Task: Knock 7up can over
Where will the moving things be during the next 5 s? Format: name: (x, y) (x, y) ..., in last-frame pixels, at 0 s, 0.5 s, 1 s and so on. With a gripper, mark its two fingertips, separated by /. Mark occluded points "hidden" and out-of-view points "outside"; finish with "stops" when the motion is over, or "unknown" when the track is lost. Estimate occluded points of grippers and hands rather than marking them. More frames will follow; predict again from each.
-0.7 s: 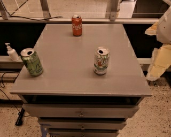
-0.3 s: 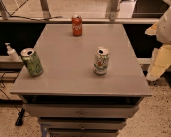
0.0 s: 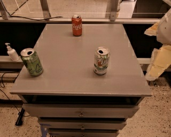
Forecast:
white and green 7up can: (102, 61) (102, 61) (102, 61) (102, 61) (100, 61) (93, 62) (87, 61) (81, 60) (74, 59) (69, 57) (71, 55)
robot gripper with yellow fingers: (145, 33)/(149, 79) (136, 40)/(135, 81) (125, 44)/(121, 81) (112, 46)/(107, 80) (101, 46)/(95, 79) (92, 45)/(85, 77) (83, 39)/(72, 70) (77, 33)/(63, 64) (78, 32)/(64, 63) (84, 31)/(71, 62) (100, 29)/(90, 60)

